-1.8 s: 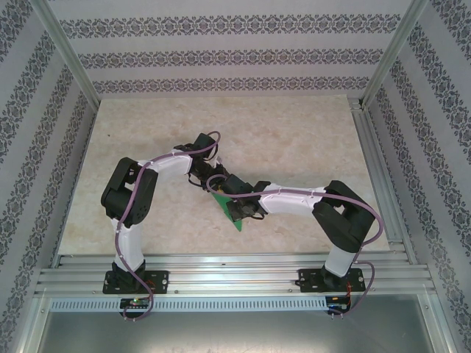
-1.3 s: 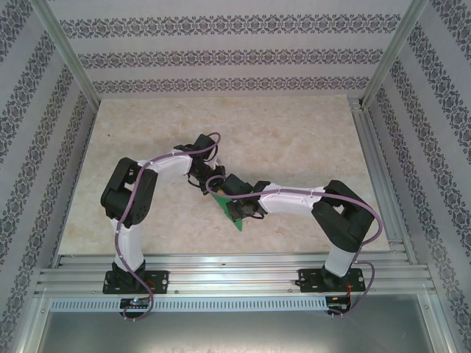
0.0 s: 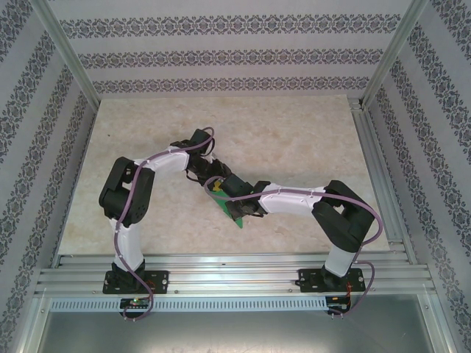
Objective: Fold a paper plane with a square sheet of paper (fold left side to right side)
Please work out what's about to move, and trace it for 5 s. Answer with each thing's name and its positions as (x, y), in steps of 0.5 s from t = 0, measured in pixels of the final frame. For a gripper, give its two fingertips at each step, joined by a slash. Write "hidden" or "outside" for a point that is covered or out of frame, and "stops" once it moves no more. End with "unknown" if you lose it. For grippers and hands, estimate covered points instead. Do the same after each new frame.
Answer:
green paper plane: (227, 201) (227, 201) (226, 201) (225, 201) (224, 201) (224, 201) (217, 201) (216, 201) (215, 202) (214, 203) (212, 205)
robot's left gripper: (224, 188)/(231, 181) (229, 189)/(230, 189) (229, 189)/(229, 189) (227, 192)/(227, 192) (225, 189)/(225, 189) (223, 190)/(223, 190) (218, 190)/(219, 190) (217, 190)/(218, 190) (217, 191)/(218, 190) (214, 191)/(214, 191) (212, 194)/(212, 193)
robot's right gripper: (236, 209)/(237, 208) (235, 209)/(236, 209) (231, 213)/(240, 208) (237, 210)/(243, 210) (233, 205)/(237, 206) (230, 208)/(232, 209) (230, 210)/(234, 211) (220, 218)/(232, 216) (221, 226)/(235, 219) (226, 224)/(236, 218) (227, 223)/(237, 218)

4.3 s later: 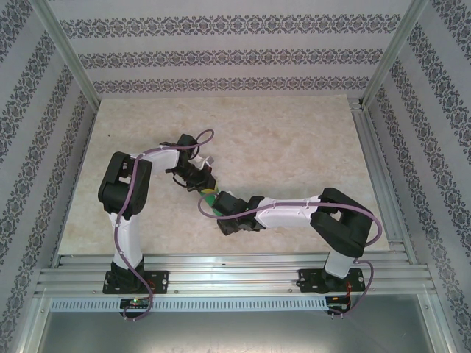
green paper plane: (215, 202) (213, 204) (211, 206) (210, 207) (210, 207) (210, 205) (210, 204) (210, 205) (210, 207) (209, 210) (214, 205)
robot's left gripper: (215, 191)/(216, 191) (213, 191)/(213, 191) (209, 198)/(209, 198) (209, 195)/(210, 195) (209, 195)/(209, 195) (209, 193)/(210, 193) (200, 188)/(208, 183) (213, 193)/(222, 187) (211, 200)/(220, 195) (215, 199)/(215, 199) (215, 195)/(215, 195)
robot's right gripper: (225, 225)/(236, 219) (228, 223)/(237, 218) (227, 225)/(239, 219) (223, 215)/(231, 212) (222, 218)/(229, 214) (227, 218)/(227, 218) (230, 219)/(230, 219) stops

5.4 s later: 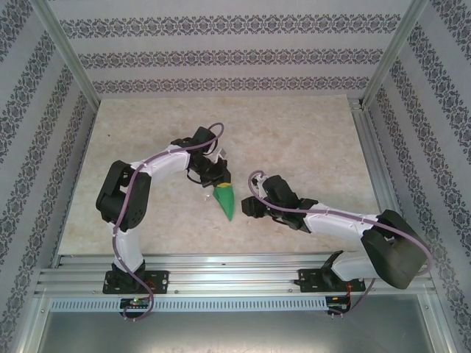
green paper plane: (224, 196) (220, 199) (219, 197) (218, 194) (217, 192) (217, 190) (233, 183) (246, 178) (234, 189) (234, 195) (233, 196)
robot's left gripper: (230, 185)/(230, 185) (224, 191)/(225, 191) (222, 186)/(222, 186) (220, 188)/(220, 188) (220, 188)/(220, 188) (222, 185)/(222, 185) (230, 173)/(230, 173) (240, 176)/(240, 176) (224, 185)/(225, 185) (228, 195)/(228, 195) (234, 190)/(234, 190)
robot's right gripper: (242, 205)/(248, 204) (237, 206)/(241, 205) (234, 196)/(236, 197) (223, 181)/(224, 182) (225, 178)/(227, 179) (220, 201)/(233, 202) (253, 177)/(270, 179) (270, 189)/(285, 191) (263, 195)/(276, 197) (250, 196)/(258, 198) (246, 198)/(251, 201)

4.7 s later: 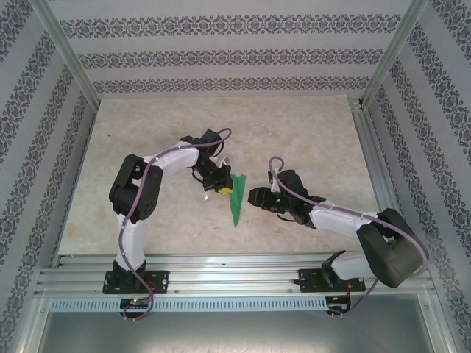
green paper plane: (236, 196) (231, 196) (229, 196) (227, 196) (225, 196) (219, 197) (218, 197) (218, 197) (218, 197) (226, 193) (236, 187)
robot's left gripper: (231, 192)/(231, 192) (234, 189)/(234, 189) (232, 190)/(233, 190) (232, 189)/(233, 189) (229, 188)/(229, 188) (222, 190)/(222, 190) (222, 189)/(222, 189) (222, 189)/(223, 189) (223, 188)/(223, 188) (228, 185)/(228, 185) (233, 181)/(233, 181)
robot's right gripper: (248, 197)/(255, 200) (240, 201)/(245, 203) (225, 204)/(236, 204) (231, 212)/(242, 210) (233, 213)/(244, 211) (232, 214)/(244, 211) (227, 211)/(235, 209) (234, 216)/(238, 216) (235, 217)/(237, 216) (240, 214)/(240, 214) (245, 217)/(251, 215)

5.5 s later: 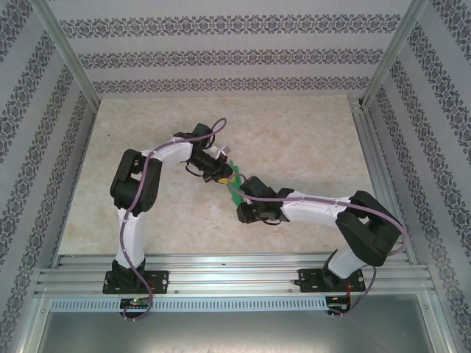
green paper plane: (235, 187) (233, 187) (230, 188) (241, 179) (244, 185) (240, 183) (230, 182) (229, 191) (234, 193) (233, 196) (233, 196)
robot's left gripper: (234, 181)/(234, 181) (234, 181)/(234, 181) (233, 179)/(233, 179) (233, 177)/(233, 177) (234, 183)/(234, 183) (234, 181)/(234, 181) (234, 173)/(234, 173) (234, 185)/(234, 185) (234, 189)/(234, 189) (238, 188)/(238, 188) (239, 190)/(239, 190)
robot's right gripper: (241, 215)/(247, 214) (242, 215)/(244, 215) (232, 213)/(232, 213) (235, 214)/(242, 215) (255, 198)/(265, 200) (243, 185)/(251, 187) (232, 184)/(232, 184) (231, 195)/(234, 196) (246, 193)/(252, 196) (250, 197)/(254, 199) (240, 204)/(250, 205)

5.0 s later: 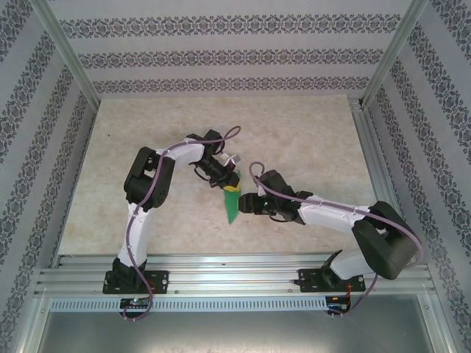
robot's left gripper: (238, 190)/(239, 190) (238, 189)/(238, 189) (232, 191)/(233, 191) (229, 189)/(229, 189) (223, 194)/(223, 194) (223, 193)/(223, 193) stops
robot's right gripper: (240, 205)/(250, 206) (224, 212)/(243, 207) (233, 214)/(247, 210) (233, 215)/(246, 211) (231, 215)/(244, 209) (227, 217)/(238, 212) (231, 218)/(238, 215) (231, 218)/(238, 215) (228, 203)/(235, 202) (222, 203)/(224, 203) (223, 204)/(225, 204)

